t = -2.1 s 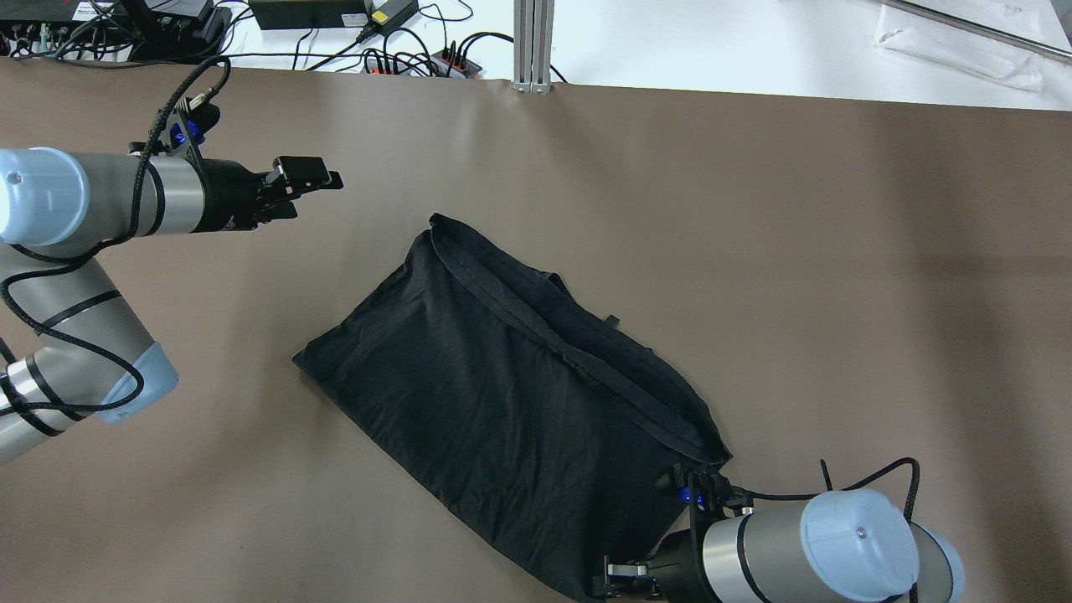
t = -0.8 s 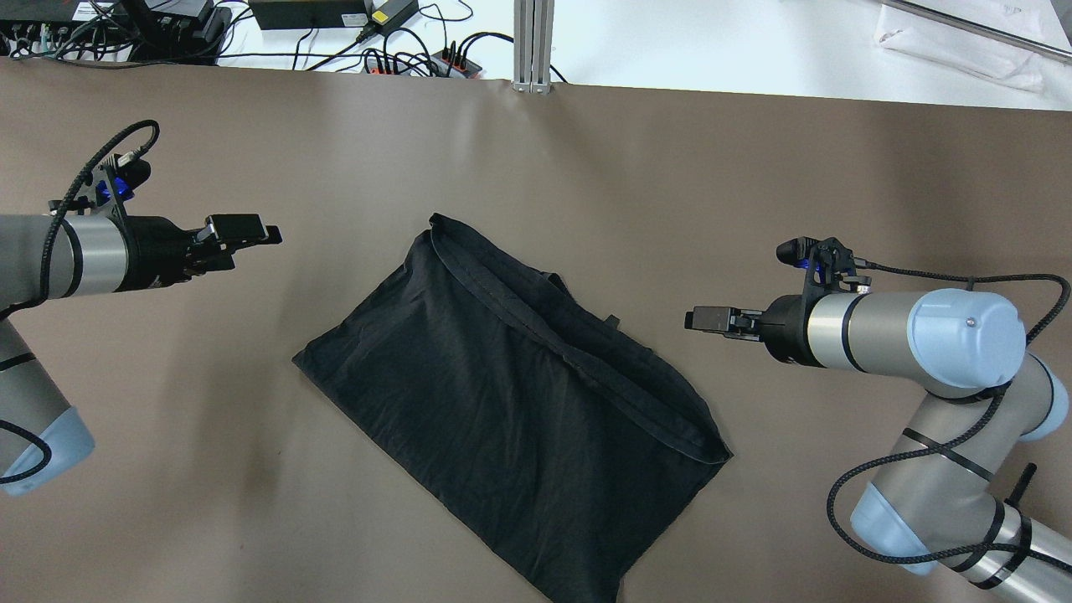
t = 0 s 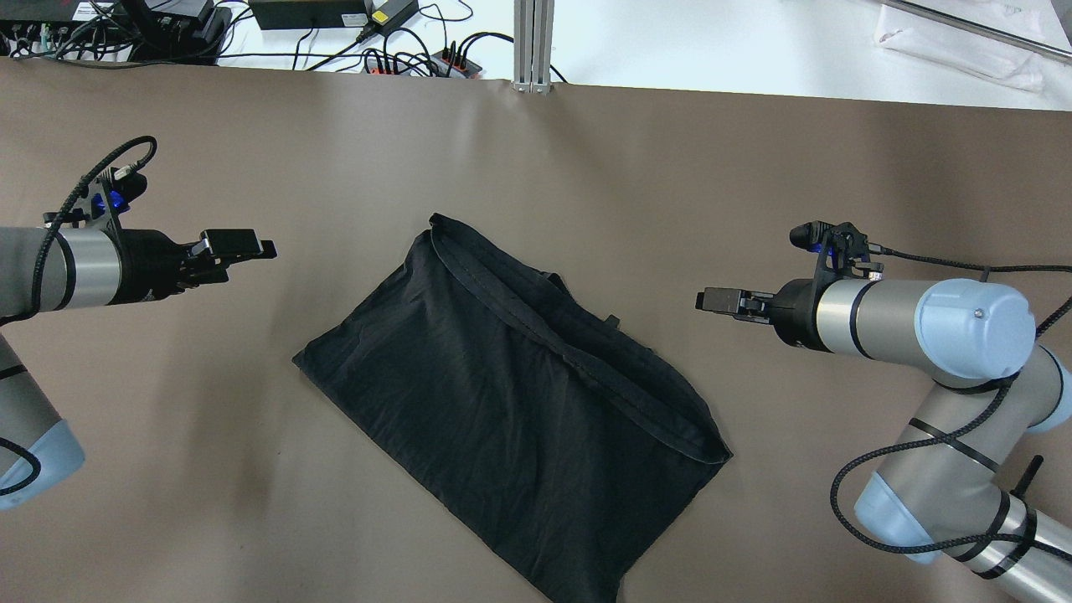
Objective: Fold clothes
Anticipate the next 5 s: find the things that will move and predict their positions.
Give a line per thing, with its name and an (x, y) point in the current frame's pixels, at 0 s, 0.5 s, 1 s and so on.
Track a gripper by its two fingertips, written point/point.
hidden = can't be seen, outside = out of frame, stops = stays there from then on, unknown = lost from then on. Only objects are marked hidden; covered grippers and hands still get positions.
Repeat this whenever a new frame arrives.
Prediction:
black T-shirt: (519, 402) (519, 402) (519, 402) (519, 402) (519, 402) (519, 402) (514, 399) (504, 386) (498, 352) (504, 332) (504, 332)
robot's left gripper: (230, 272)/(274, 250) (256, 328)/(302, 311) (274, 374)/(322, 362) (289, 381)/(336, 370) (298, 371)/(342, 363) (308, 352)/(345, 345) (323, 344)/(325, 343) (312, 299)/(315, 298) (373, 202)/(376, 201) (428, 152)/(431, 151) (425, 138)/(456, 128)

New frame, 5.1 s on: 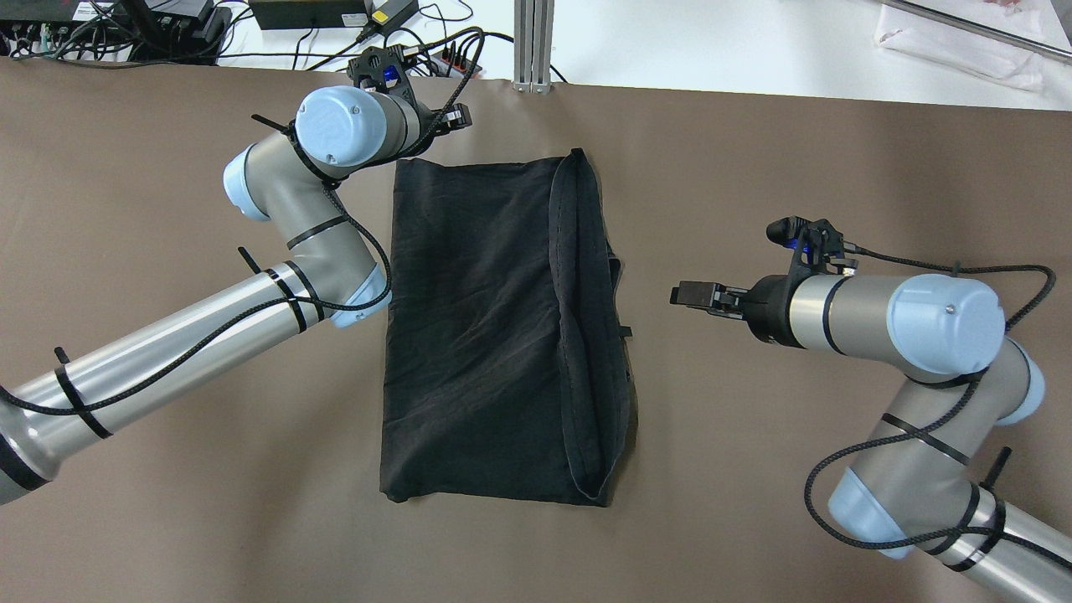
black T-shirt: (504, 332) (504, 332) (504, 332) (504, 332) (504, 332) (504, 332) (510, 327) (517, 321) (526, 315) stops
robot's left gripper: (421, 132)/(457, 122) (343, 111)/(395, 103) (263, 110)/(313, 108) (255, 111)/(304, 109) (254, 110)/(303, 108) (255, 110)/(304, 108) (261, 106)/(310, 104) (266, 101)/(315, 99) (268, 100)/(318, 97) (276, 93)/(326, 89) (283, 88)/(334, 84)
robot's right gripper: (673, 294)/(724, 308) (604, 231)/(659, 240) (548, 168)/(603, 174) (532, 157)/(584, 161) (533, 196)/(575, 196) (552, 196)/(563, 197) (567, 181)/(568, 181) (611, 182)/(612, 182) (627, 174)/(639, 174) (591, 168)/(642, 169) (605, 210)/(655, 211)

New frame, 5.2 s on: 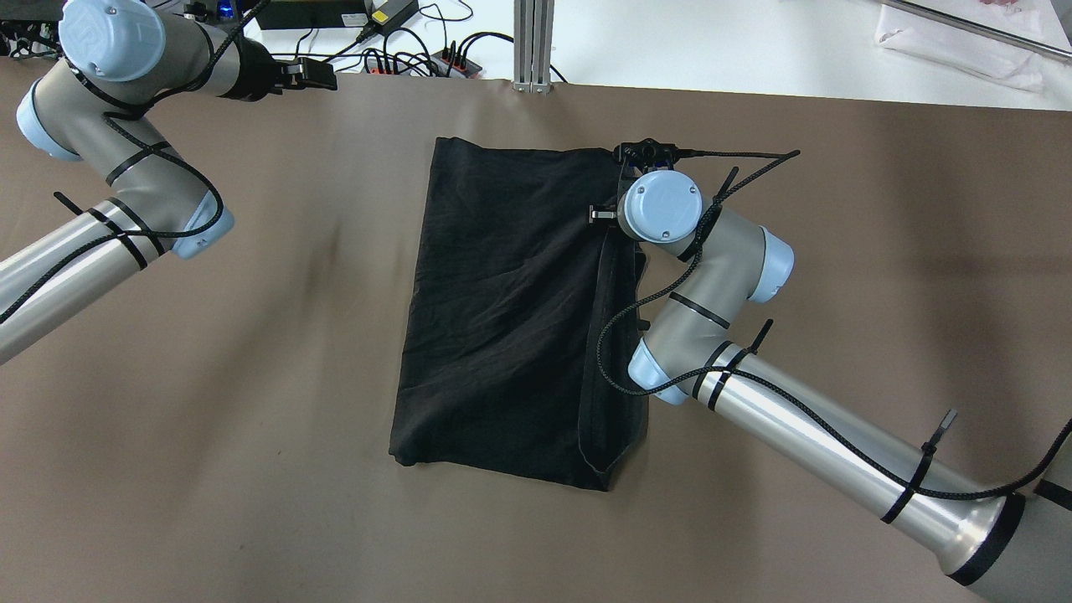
robot's right gripper: (606, 219)/(655, 221) (623, 231)/(666, 233) (640, 249)/(690, 250) (615, 237)/(669, 239) (595, 266)/(649, 270) (613, 289)/(666, 292) (654, 291)/(707, 295) (642, 285)/(698, 291) (602, 293)/(660, 306) (579, 364)/(630, 387) (563, 418)/(612, 442)

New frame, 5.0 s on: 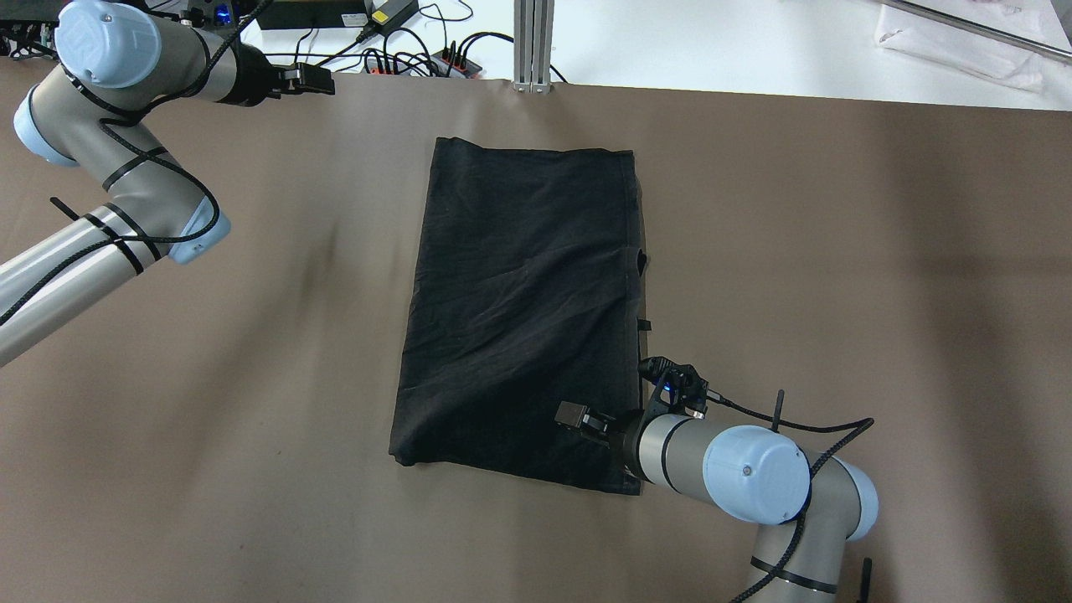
black T-shirt: (526, 317) (526, 316) (524, 314) (517, 307) (512, 301) (513, 297) stops
robot's left gripper: (282, 92)/(332, 88) (279, 93)/(329, 90) (276, 97)/(326, 94) (274, 99)/(324, 96) (278, 100)/(327, 95) (314, 147)/(360, 123) (362, 299)/(410, 272) (338, 385)/(380, 363) (354, 416)/(397, 397) (365, 427)/(408, 409) (377, 429)/(410, 416)
robot's right gripper: (562, 416)/(612, 440) (574, 434)/(623, 457) (556, 423)/(602, 446) (557, 424)/(564, 428) (546, 407)/(551, 410) (546, 396)/(552, 399) (552, 381)/(557, 383) (550, 379)/(555, 382) (552, 381)/(558, 384) stops

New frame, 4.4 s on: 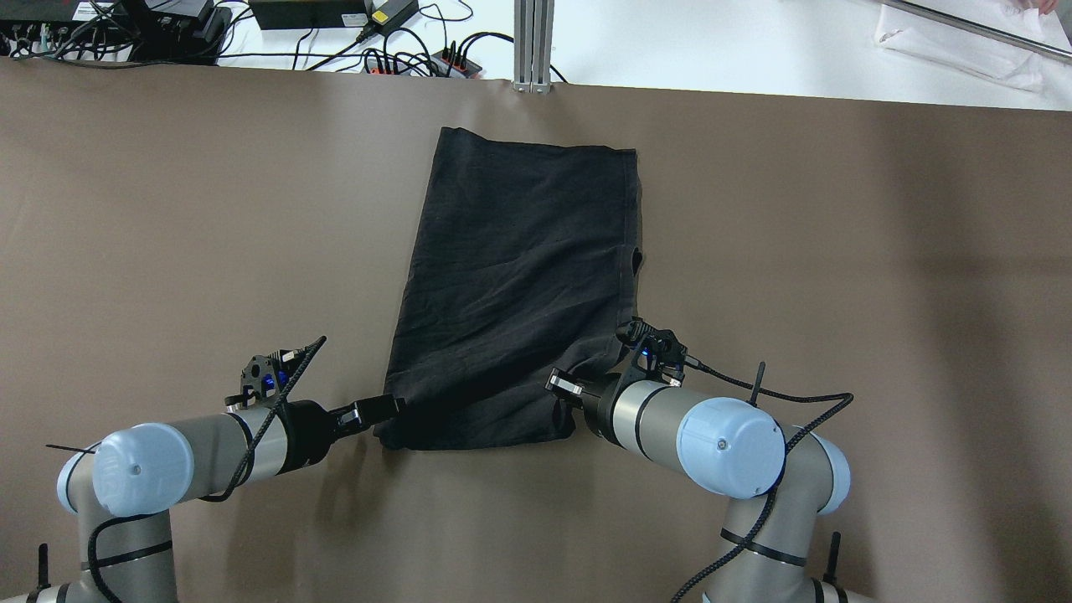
black T-shirt: (518, 291) (518, 292) (519, 293) (522, 312) (559, 363) (567, 353) (575, 342) (580, 332) (574, 322) (587, 312) (590, 310)
robot's left gripper: (361, 422)/(404, 405) (373, 430)/(412, 415) (392, 425)/(404, 421) (414, 426)/(416, 426) (447, 430)/(449, 430) (469, 436)/(471, 436) (499, 399)/(502, 398) (485, 308)/(487, 307) (479, 294)/(481, 293) (491, 283)/(493, 282) (507, 266)/(515, 262)
robot's right gripper: (555, 385)/(561, 388) (556, 387)/(561, 390) (555, 387)/(561, 390) (568, 398)/(573, 401) (621, 459)/(627, 462) (635, 482)/(641, 485) (653, 383)/(659, 387) (647, 340)/(652, 344) (641, 303)/(646, 307) (655, 282)/(660, 285) (648, 271)/(667, 285)

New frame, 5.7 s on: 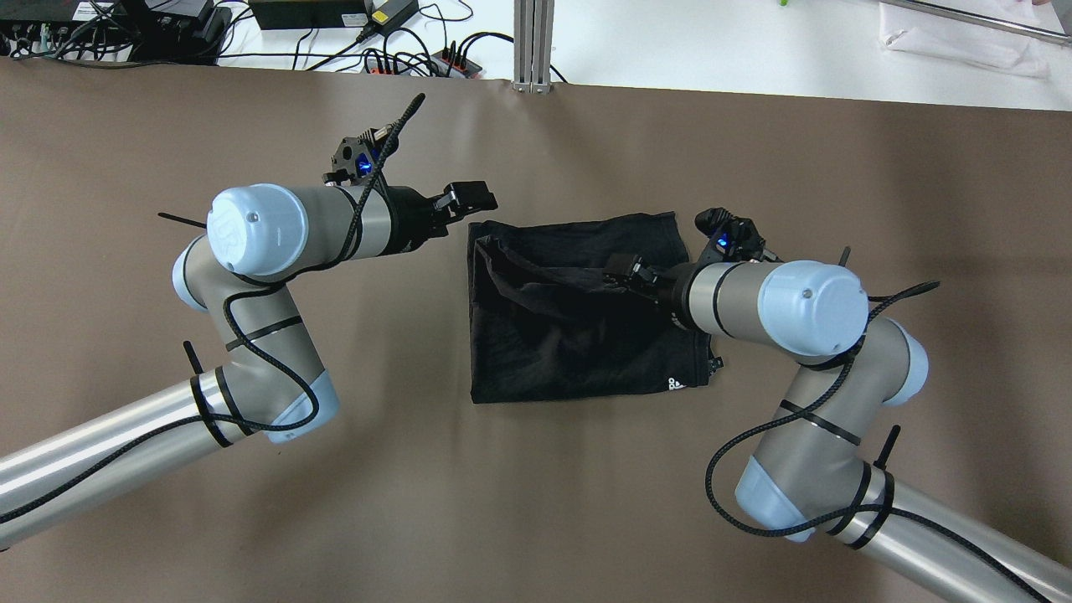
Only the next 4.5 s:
black T-shirt: (590, 310) (590, 310) (590, 308) (605, 271) (623, 241) stops
robot's left gripper: (447, 226)/(492, 201) (395, 199)/(441, 178) (385, 194)/(430, 172) (375, 186)/(420, 164) (376, 186)/(421, 164) (377, 183)/(422, 162) (285, 121)/(335, 111) (157, 56)/(214, 60) outside/(19, 52) outside
robot's right gripper: (608, 276)/(655, 306) (566, 330)/(621, 348) (574, 332)/(629, 340) (604, 245)/(656, 247) (654, 190)/(706, 187) (676, 169)/(729, 166) (756, 146)/(811, 134) (908, 151)/(968, 131) outside outside

